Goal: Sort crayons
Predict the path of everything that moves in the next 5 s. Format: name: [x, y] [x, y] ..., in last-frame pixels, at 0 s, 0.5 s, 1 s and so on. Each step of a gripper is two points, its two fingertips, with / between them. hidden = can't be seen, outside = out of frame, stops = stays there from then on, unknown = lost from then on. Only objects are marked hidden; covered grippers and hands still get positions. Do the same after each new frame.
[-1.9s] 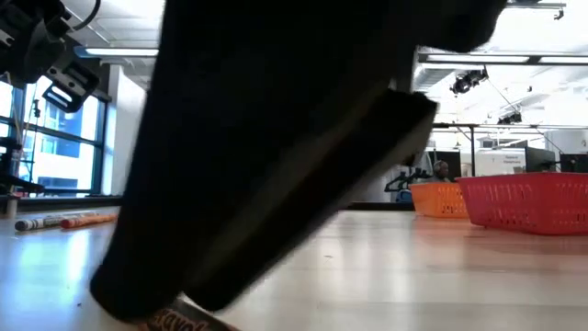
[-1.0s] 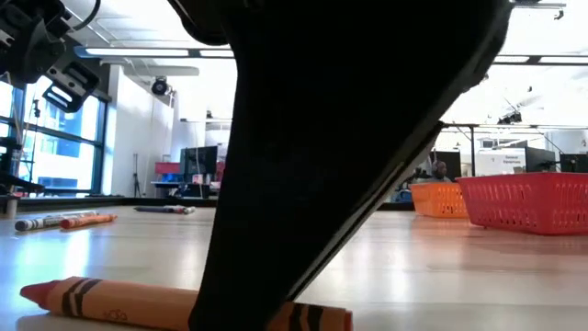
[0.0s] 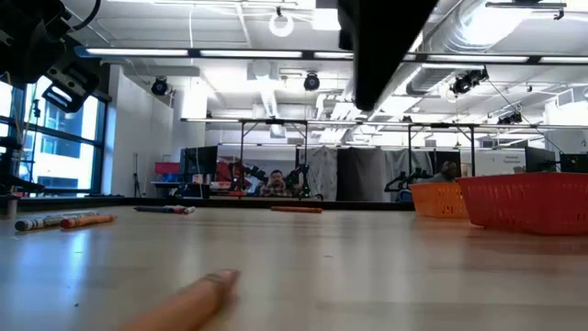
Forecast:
red crayon with orange wrapper: [167, 315] [105, 311] [153, 312] [151, 312] [150, 312] [154, 313] [137, 313] [119, 272] [113, 156] [103, 68] hidden
robot's right gripper: [360, 112]/[360, 112] [266, 216]/[266, 216] [281, 235]/[281, 235] [238, 190]/[238, 190] [228, 196]/[182, 186] outside/[169, 300] [210, 321]/[208, 319] [216, 312]/[216, 312] [224, 184]/[224, 184] outside outside

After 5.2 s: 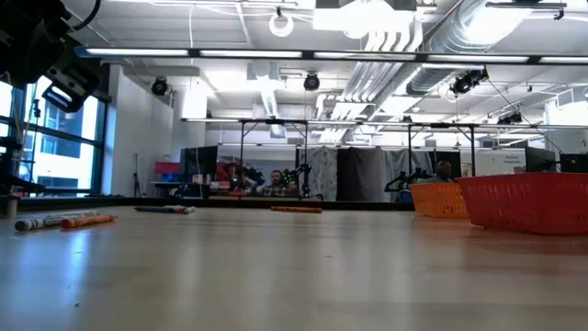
red crayon with orange wrapper: hidden [171, 2] [332, 75] [454, 136] [509, 166] [523, 171] [532, 170] [540, 170] [546, 168] [547, 165] [553, 162]
robot's right gripper: outside outside [339, 81]/[338, 81] [473, 156]/[473, 156] [531, 173]/[531, 173] [547, 176]/[547, 176] [561, 174]/[561, 174] [572, 172]/[572, 172] [574, 172]/[574, 172] [576, 166]/[576, 166] outside

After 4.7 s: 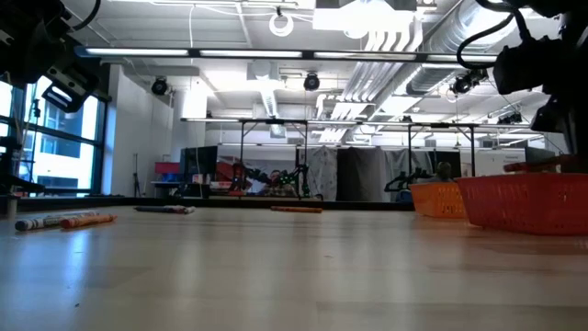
red crayon with orange wrapper: [548, 164] [556, 161] [533, 170] [528, 169] [523, 172] [519, 178] [514, 184] hidden hidden hidden hidden
robot's right gripper: [582, 164]/[582, 164] outside [553, 173]/[553, 173] [541, 172]/[541, 172] [536, 172]/[536, 172] [530, 170]/[530, 170] [530, 170]/[531, 171] [523, 167]/[526, 169] [503, 148]/[502, 153] [475, 119]/[470, 126] [446, 115]/[441, 117]

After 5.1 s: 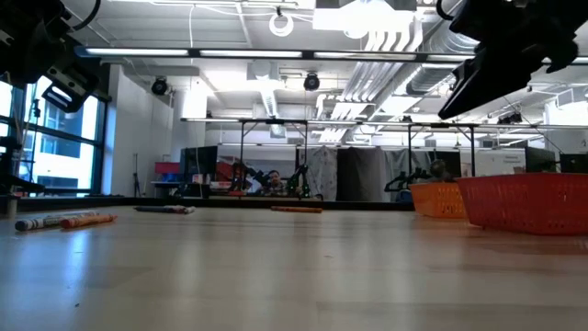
red-orange crayon: [298, 210] [298, 210] [298, 210] [298, 210] [298, 210] [298, 210] [298, 210] [298, 210] [299, 210] [309, 206] [337, 145]
robot's right gripper: [442, 117]/[438, 118] [418, 117]/[417, 117] [356, 122]/[359, 123] [301, 155]/[305, 156] [299, 177]/[303, 178] [307, 194]/[310, 194] [316, 196]/[317, 196] [314, 205]/[314, 204] [316, 214]/[316, 214] [320, 215]/[320, 215] [342, 149]/[342, 149]

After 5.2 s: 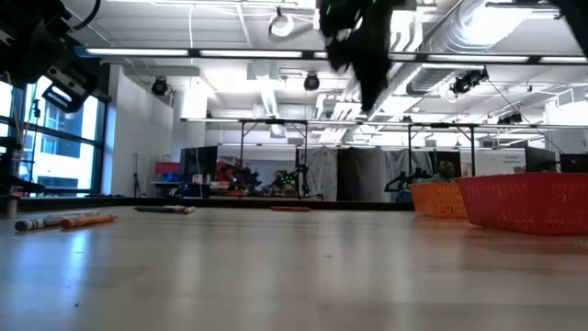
red-orange crayon: [351, 106] [410, 109] [470, 112] [529, 116] [539, 165] hidden hidden hidden hidden hidden hidden
robot's right gripper: [367, 107]/[367, 107] [425, 11]/[425, 11] [505, 39]/[505, 39] [571, 120]/[571, 120] [583, 176]/[583, 176] [562, 180]/[561, 180] [544, 149]/[543, 154] [372, 124]/[375, 127] [287, 171]/[290, 171] [292, 180]/[295, 180] [301, 197]/[301, 196]

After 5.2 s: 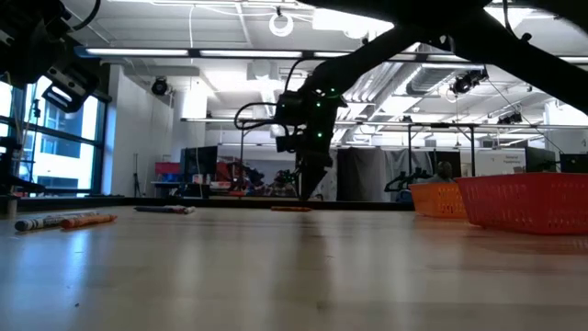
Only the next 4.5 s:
orange crayon: [291, 209] [291, 209] [291, 209] [291, 209] [293, 209] [304, 209] stops
robot's right gripper: [303, 197]/[303, 196] [309, 197]/[307, 196] [278, 188]/[279, 188] [275, 188]/[278, 188] [286, 198]/[288, 198] [300, 205]/[299, 205] [300, 205]/[299, 204] [307, 198]/[305, 197] [310, 210]/[308, 208] [314, 215]/[314, 215]

